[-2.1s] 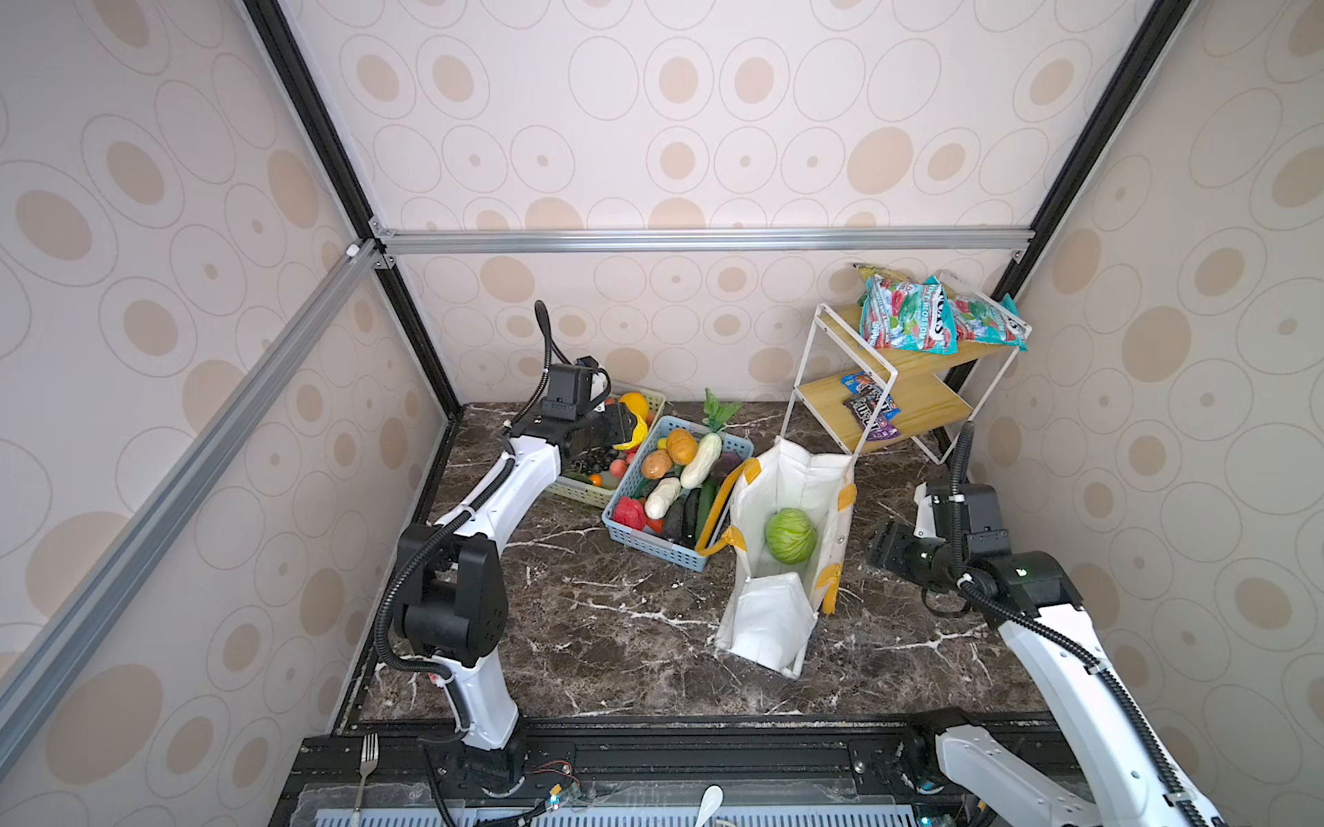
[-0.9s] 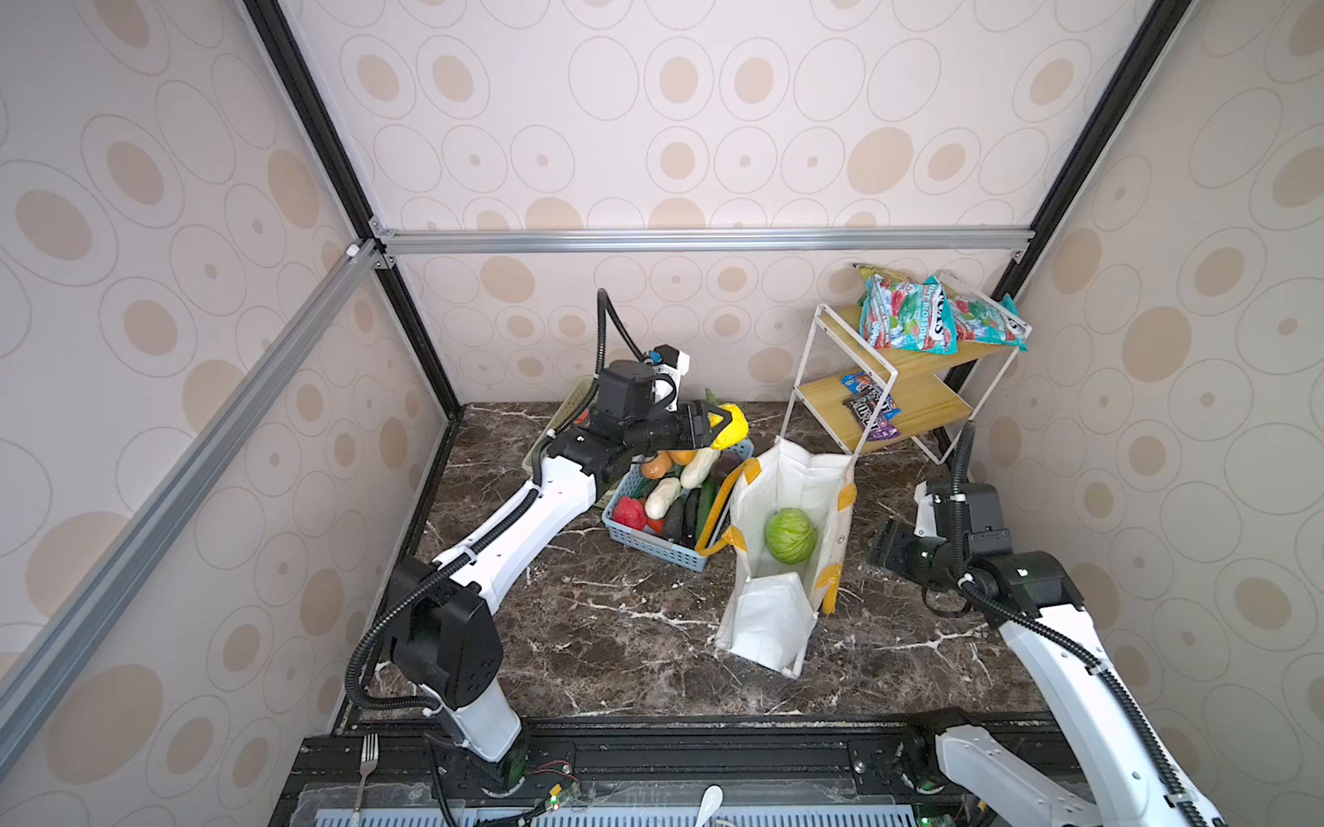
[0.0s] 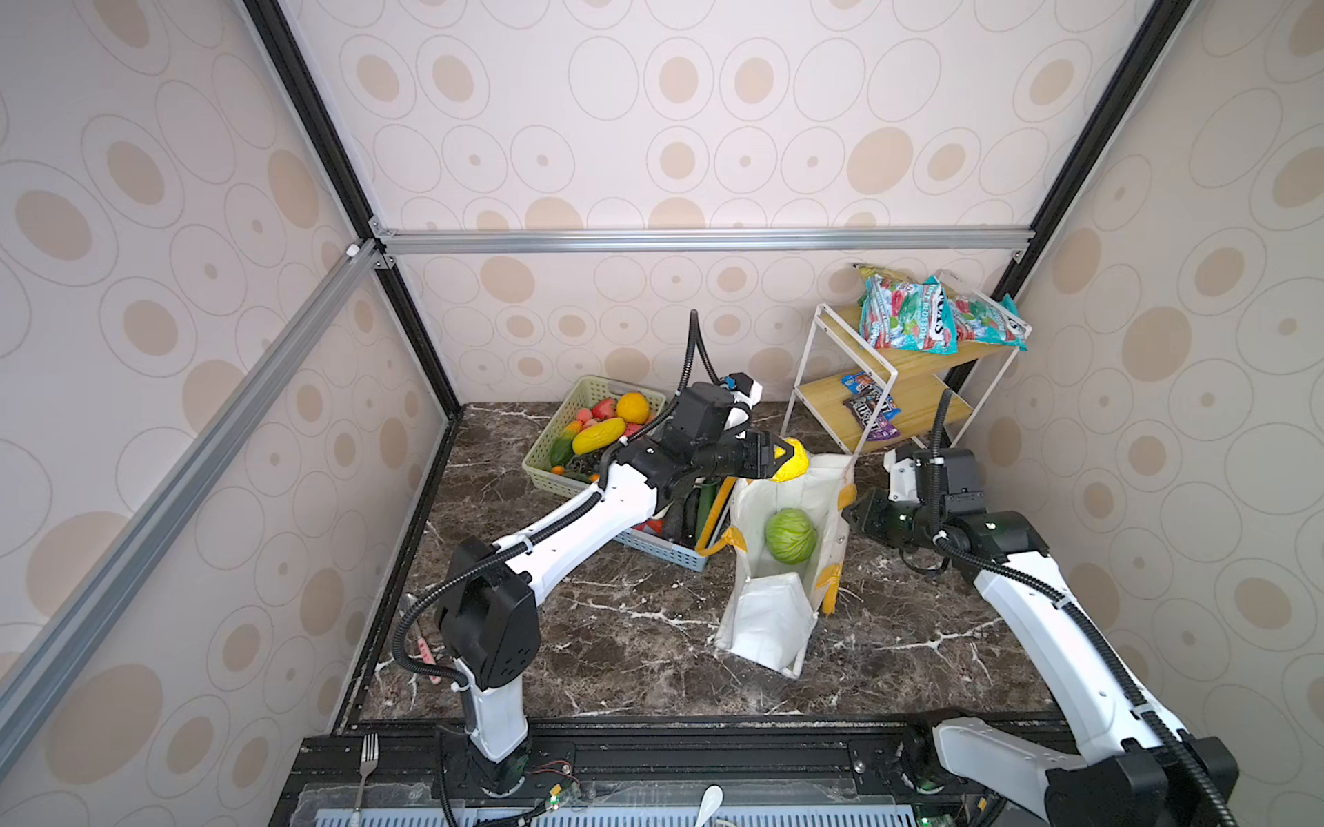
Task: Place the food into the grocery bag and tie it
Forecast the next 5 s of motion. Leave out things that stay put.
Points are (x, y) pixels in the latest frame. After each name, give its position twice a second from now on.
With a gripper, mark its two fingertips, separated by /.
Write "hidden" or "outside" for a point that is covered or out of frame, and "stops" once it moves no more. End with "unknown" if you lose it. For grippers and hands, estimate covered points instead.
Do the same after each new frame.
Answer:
yellow fruit: (788, 459) (797, 480) (795, 502) (796, 512) hidden hidden (794, 504) stops
left gripper: (782, 469)/(788, 447) (791, 492)/(802, 469) (792, 514)/(806, 491) (792, 525)/(808, 502) (792, 534)/(814, 508) (798, 528)/(820, 500) (796, 494)/(813, 463) (743, 461)/(755, 432) (692, 463)/(704, 433) (656, 474)/(674, 449) (638, 501)/(659, 483)

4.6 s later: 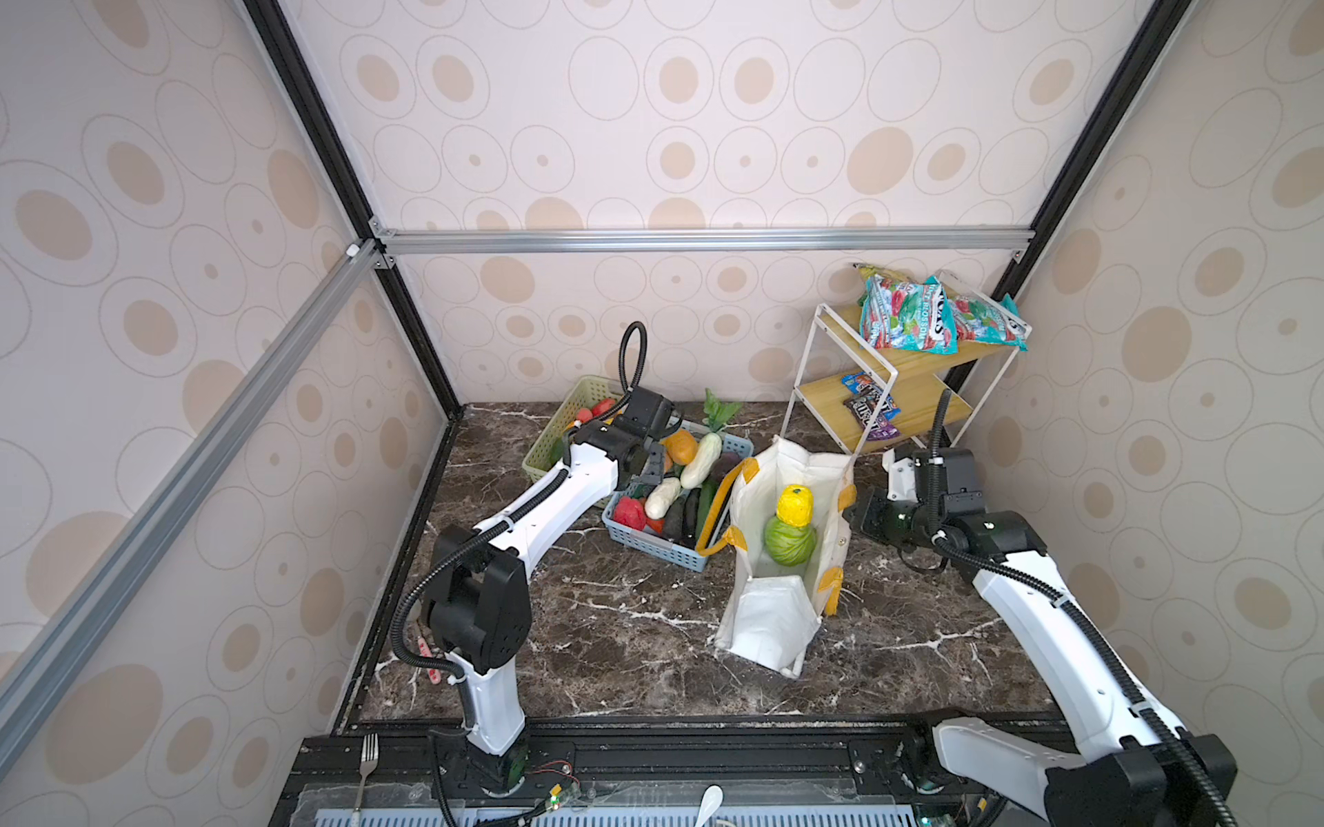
red bell pepper: (631, 513) (631, 513) (631, 513) (631, 515) (631, 517) (636, 509) (649, 489) (662, 469) (686, 457) (727, 457) (768, 457)
left gripper: (652, 476)/(670, 451) (637, 503)/(659, 486) (625, 515)/(652, 507) (623, 519)/(652, 515) (624, 521)/(651, 517) (631, 513)/(653, 506) (645, 492)/(662, 480) (660, 471)/(671, 454) (683, 459)/(691, 438) (719, 460)/(727, 438) (756, 461)/(762, 438)

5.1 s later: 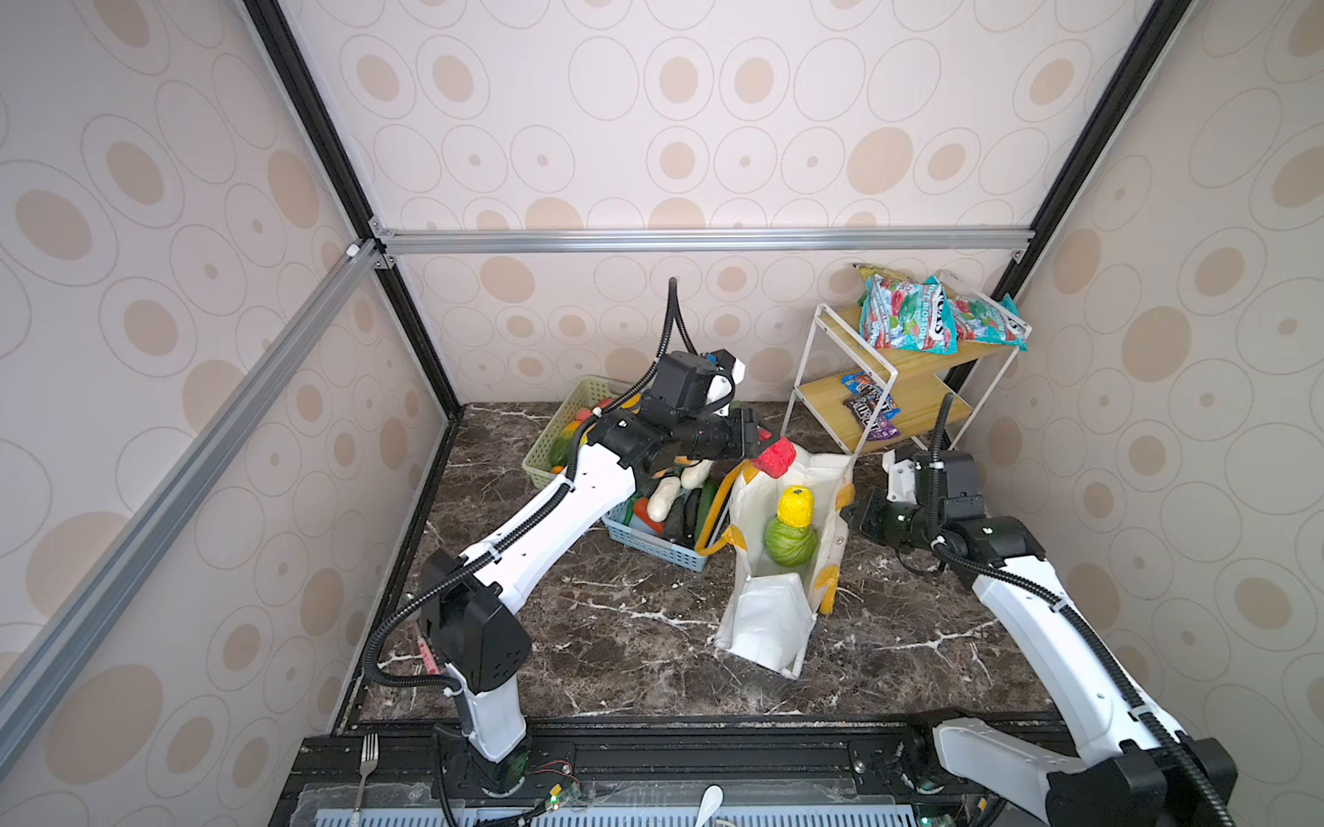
red bell pepper: (776, 457) (782, 489) (788, 520) (791, 546) (788, 561) (789, 578) stops
left gripper: (763, 461)/(770, 438) (772, 491)/(784, 470) (781, 522)/(798, 502) (787, 548)/(808, 529) (787, 548)/(814, 527) (791, 529)/(820, 504) (781, 492)/(803, 464) (720, 453)/(728, 424) (639, 443)/(649, 413) (628, 482)/(645, 460) (640, 497)/(659, 478)

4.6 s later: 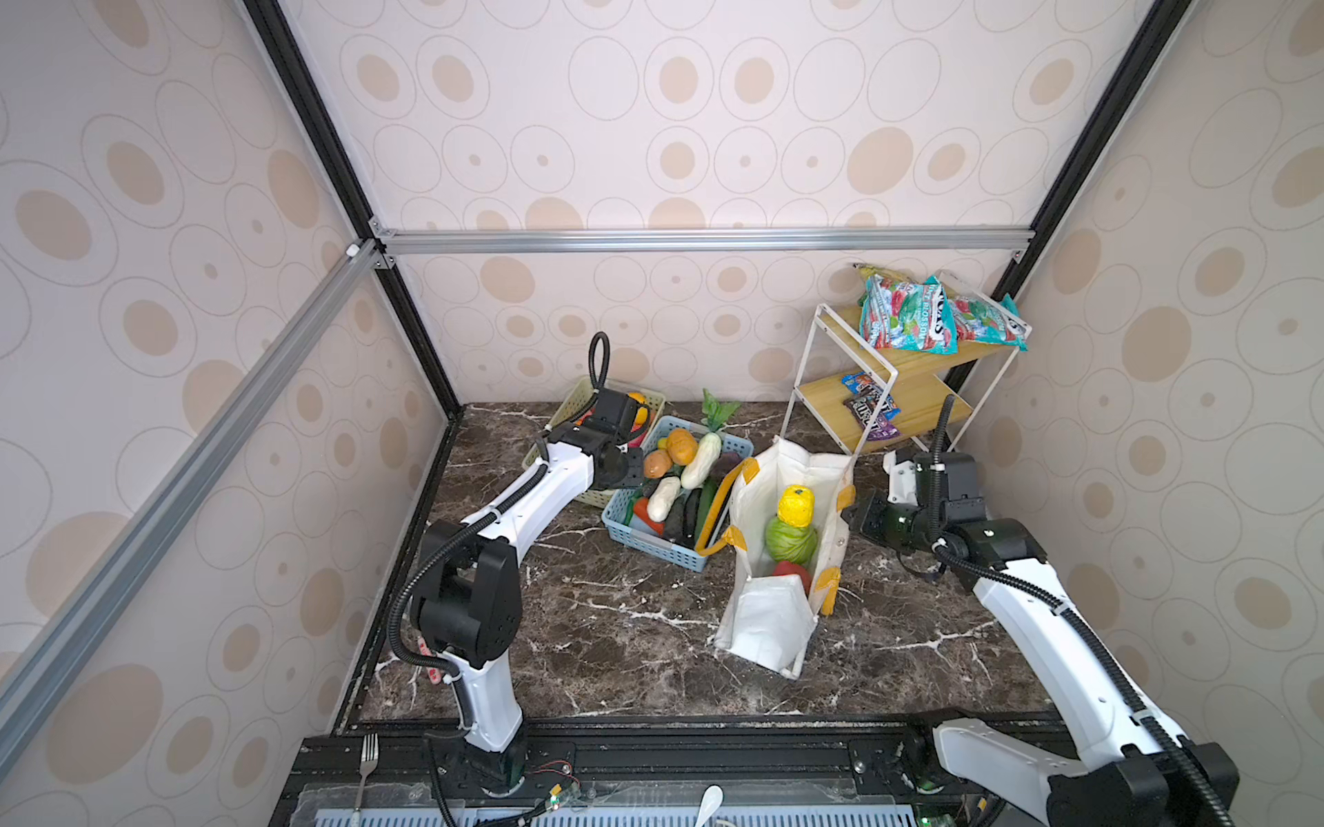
dark eggplant: (676, 515) (689, 516) (701, 517) (704, 517) (703, 517) (703, 517) (703, 517) (703, 517) hidden hidden hidden
left gripper: (627, 490)/(645, 469) (644, 499)/(662, 480) (660, 508)/(679, 491) (668, 509)/(688, 490) (676, 513)/(698, 492) (698, 538)/(724, 516) (692, 536)/(719, 519) (687, 531)/(714, 519) (692, 536)/(718, 525) stops

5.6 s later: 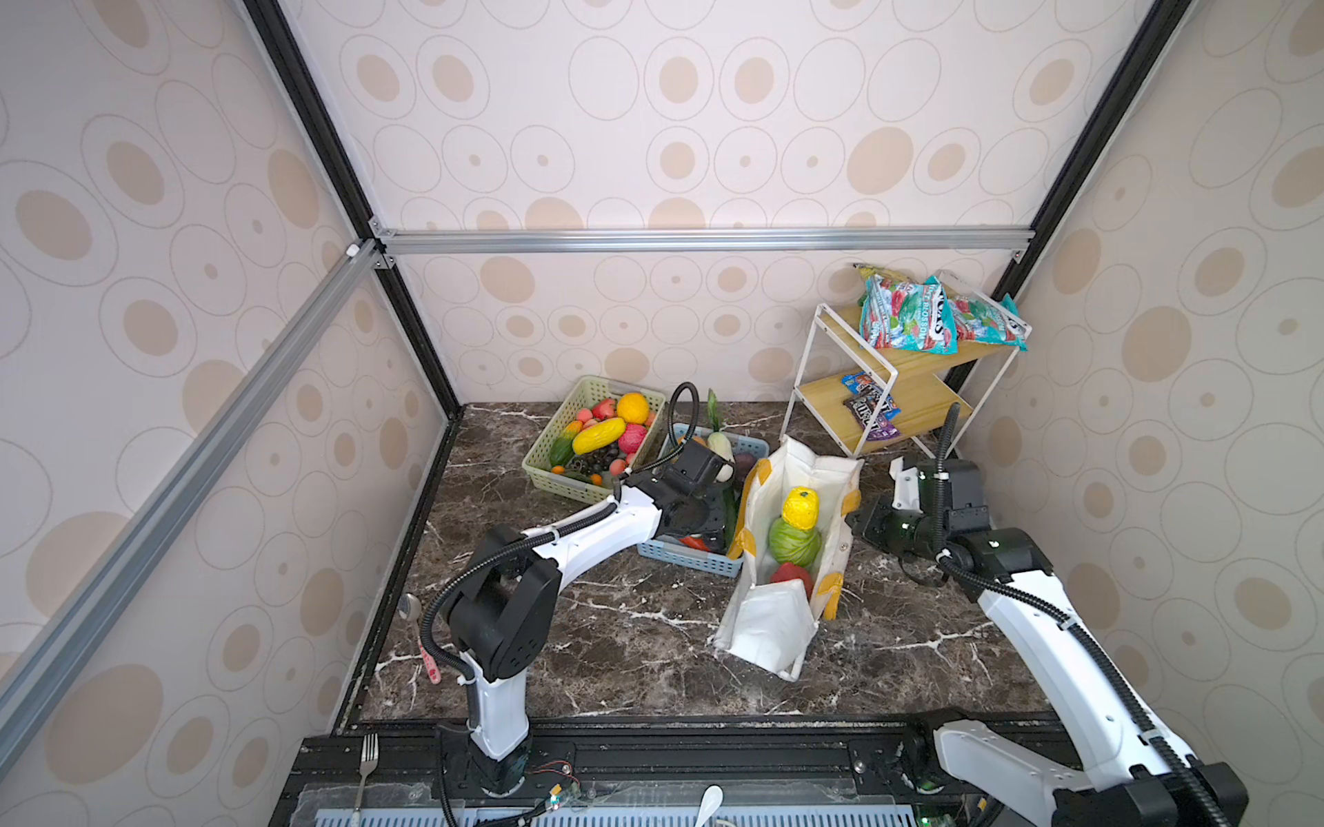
dark eggplant: (708, 515) (708, 486) (718, 456) (761, 456) (789, 477) (801, 511) (799, 527) (794, 535) (786, 543) stops
left gripper: (697, 527)/(718, 517) (699, 502)/(718, 488) (714, 474)/(724, 454) (756, 475)/(764, 452) (782, 494)/(792, 472) (791, 525)/(803, 504) (789, 540)/(803, 519) (784, 546)/(800, 527) (780, 553)/(799, 533) (778, 551)/(803, 530) (770, 535)/(797, 514)

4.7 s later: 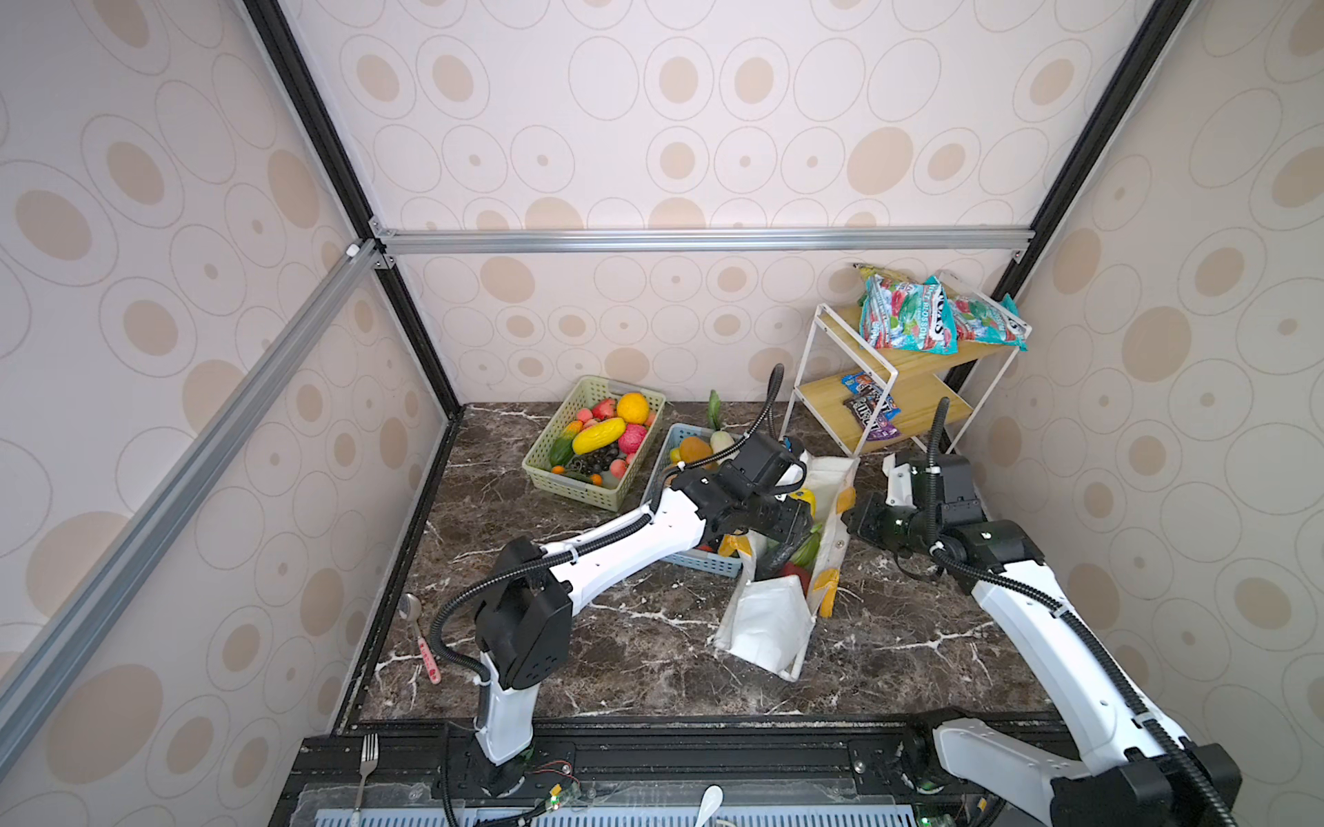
yellow fruit: (799, 507) (812, 509) (825, 511) (836, 513) stops
red bell pepper: (790, 579) (800, 582) (809, 585) (817, 587) stops
dark eggplant: (782, 550) (791, 552) (800, 554) (807, 556) stops
white grocery bag with yellow handles: (788, 556) (798, 557) (807, 558) stops
green cabbage: (794, 540) (805, 542) (817, 544) (826, 546) stops
left gripper: (778, 546)/(807, 525) (763, 526)/(788, 504) (748, 506)/(768, 484) (736, 490)/(753, 467) (734, 488)/(753, 466) (732, 487)/(753, 466) (730, 485)/(753, 465) (730, 484)/(751, 465) (730, 482)/(749, 465) (724, 480)/(743, 464) (716, 473)/(734, 457)
right gripper: (842, 519)/(848, 511) (855, 529)/(861, 520) (867, 538)/(873, 528) (877, 546)/(884, 536) (878, 547)/(884, 537) (879, 549)/(885, 539) (879, 550)/(885, 540) (879, 550)/(885, 540) (879, 550)/(885, 540) (877, 548)/(892, 519) (877, 548)/(892, 519)

